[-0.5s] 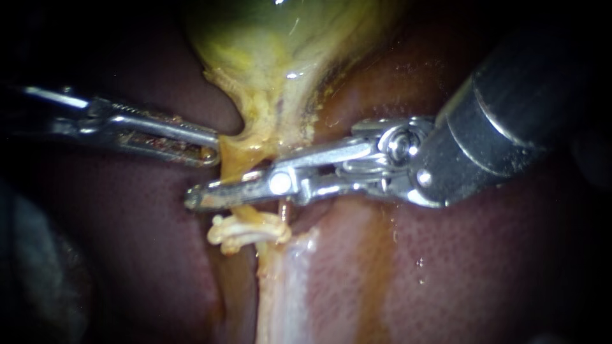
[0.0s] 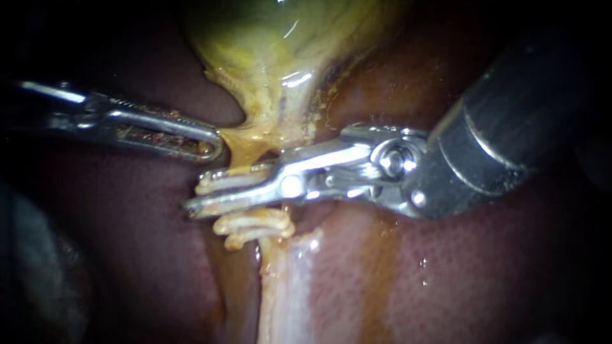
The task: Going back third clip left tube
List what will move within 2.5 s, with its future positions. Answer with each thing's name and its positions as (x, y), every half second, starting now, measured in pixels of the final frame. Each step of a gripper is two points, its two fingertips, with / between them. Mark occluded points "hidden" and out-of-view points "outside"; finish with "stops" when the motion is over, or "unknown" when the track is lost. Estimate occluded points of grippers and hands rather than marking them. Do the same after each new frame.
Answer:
white surgical clip: (232, 180) (244, 180) (246, 184) (246, 184) (253, 189) (264, 195)
yellowish clipped duct: (253, 198) (256, 199) (256, 199) (256, 199) (263, 201) (273, 205)
left gripper: (222, 151)/(222, 140) (221, 150)/(220, 140) (221, 150)/(220, 140) (221, 150)/(220, 140) (234, 155)/(233, 144) (252, 162)/(253, 152)
right gripper: (201, 179)/(185, 210) (224, 172)/(203, 205) (278, 155)/(271, 216) (360, 156)/(361, 225) (385, 161)/(389, 229) (385, 161)/(389, 229)

